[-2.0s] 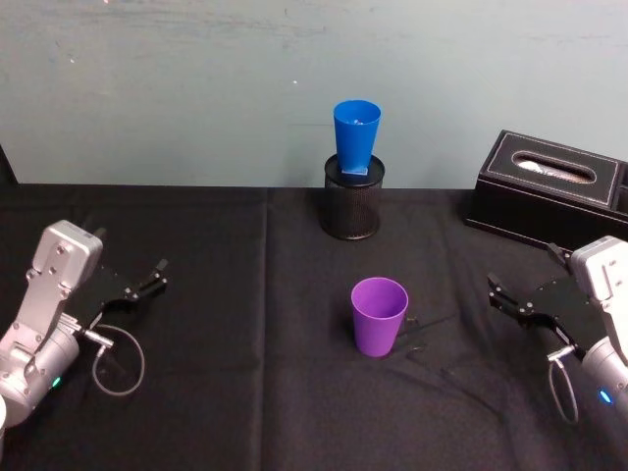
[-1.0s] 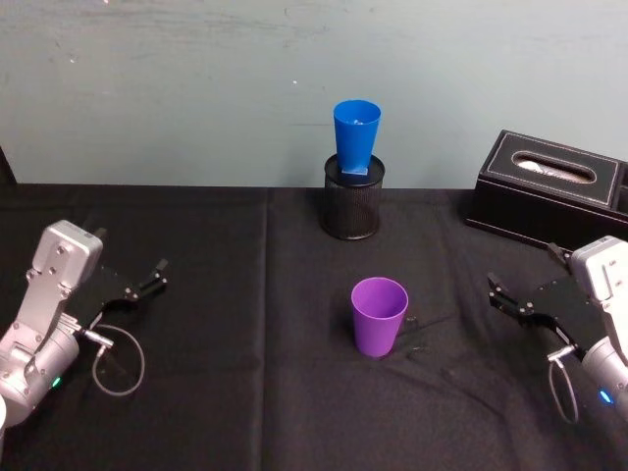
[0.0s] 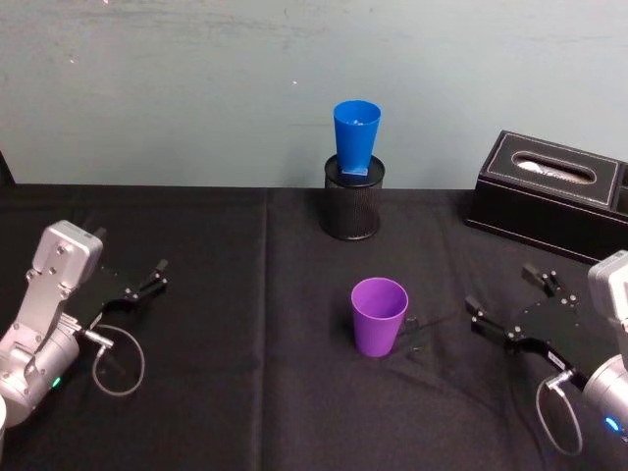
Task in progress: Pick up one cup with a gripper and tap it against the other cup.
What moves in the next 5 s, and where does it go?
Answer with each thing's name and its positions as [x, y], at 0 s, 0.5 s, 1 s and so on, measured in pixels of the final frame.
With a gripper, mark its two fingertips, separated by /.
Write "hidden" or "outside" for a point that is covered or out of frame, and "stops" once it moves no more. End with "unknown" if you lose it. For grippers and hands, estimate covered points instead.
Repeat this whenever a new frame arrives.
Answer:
purple plastic cup: [379, 316] [379, 316] [379, 316] [379, 316] [379, 316] [379, 316] [379, 316] [377, 316] [376, 315] [376, 311] [397, 279]
robot's right gripper: [470, 305]/[523, 272] [439, 332]/[488, 295] [406, 346]/[452, 307] [378, 346]/[422, 306] [365, 338]/[409, 299] [355, 330]/[398, 292] [351, 327]/[394, 291] [353, 324]/[390, 293] [355, 322]/[387, 295] [355, 317]/[387, 290] [378, 280]/[413, 258]

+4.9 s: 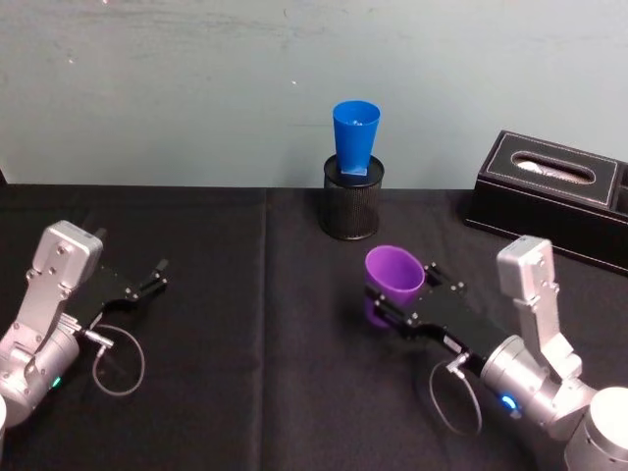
purple plastic cup: [391, 285] [421, 257] [415, 228] [403, 202] [392, 184] [386, 173] [383, 165] [384, 163] [385, 161] [386, 160] [383, 156]
robot's right gripper: [368, 290]/[403, 266] [398, 259]/[434, 239] [400, 230]/[436, 211] [379, 202]/[414, 185] [369, 183]/[404, 165] [365, 171]/[399, 154] [362, 163]/[396, 146] [363, 164]/[397, 147] [364, 164]/[398, 146] [365, 160]/[399, 142] [362, 155]/[397, 136]

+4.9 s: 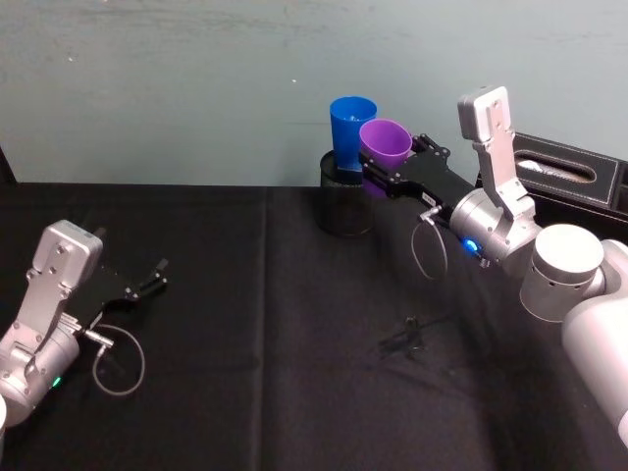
purple plastic cup: [383, 157] [385, 153] [385, 152] [384, 149] [383, 145] [381, 142] [378, 139] [376, 136] [376, 134] [378, 137] [391, 153]
robot's right gripper: [362, 157]/[397, 138] [364, 153]/[398, 135] [364, 152]/[398, 134] [364, 148]/[398, 130] [363, 144]/[398, 126] [361, 141]/[396, 123] [359, 138]/[393, 120] [356, 136]/[390, 118] [356, 134]/[390, 116] [357, 135]/[391, 117] [369, 155]/[404, 135]

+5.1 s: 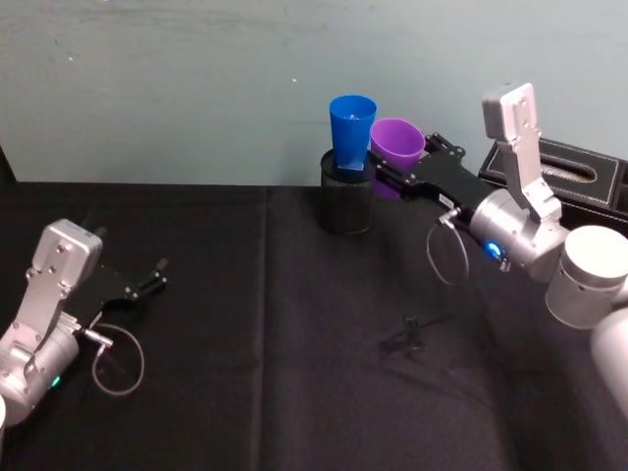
purple plastic cup: [394, 157] [416, 176] [426, 195] [434, 216] [434, 236] [427, 257] [420, 278] [412, 294] [405, 302] [403, 304] [402, 311]
robot's right gripper: [375, 159]/[409, 139] [394, 176]/[428, 157] [403, 196]/[438, 177] [412, 214]/[446, 195] [413, 234]/[448, 214] [405, 258]/[439, 237] [400, 279]/[433, 257] [389, 298]/[421, 275] [384, 305]/[416, 281] [383, 307]/[414, 283] [379, 312]/[421, 280]

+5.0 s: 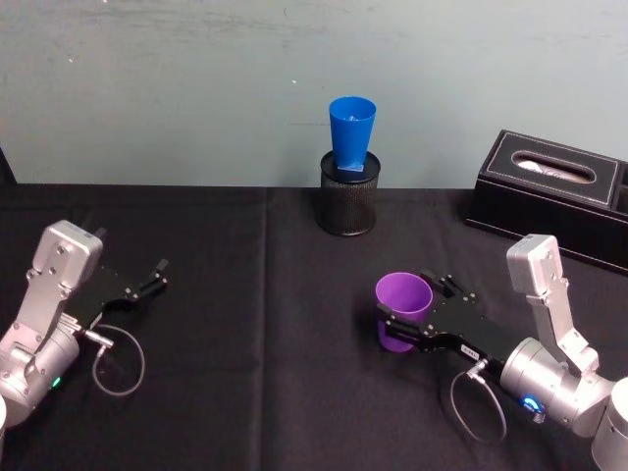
robot's right gripper: [379, 312]/[421, 280] [379, 312]/[422, 279] [388, 291]/[432, 259] [434, 262]/[485, 242] [450, 270]/[503, 252] [454, 277]/[507, 259] stops

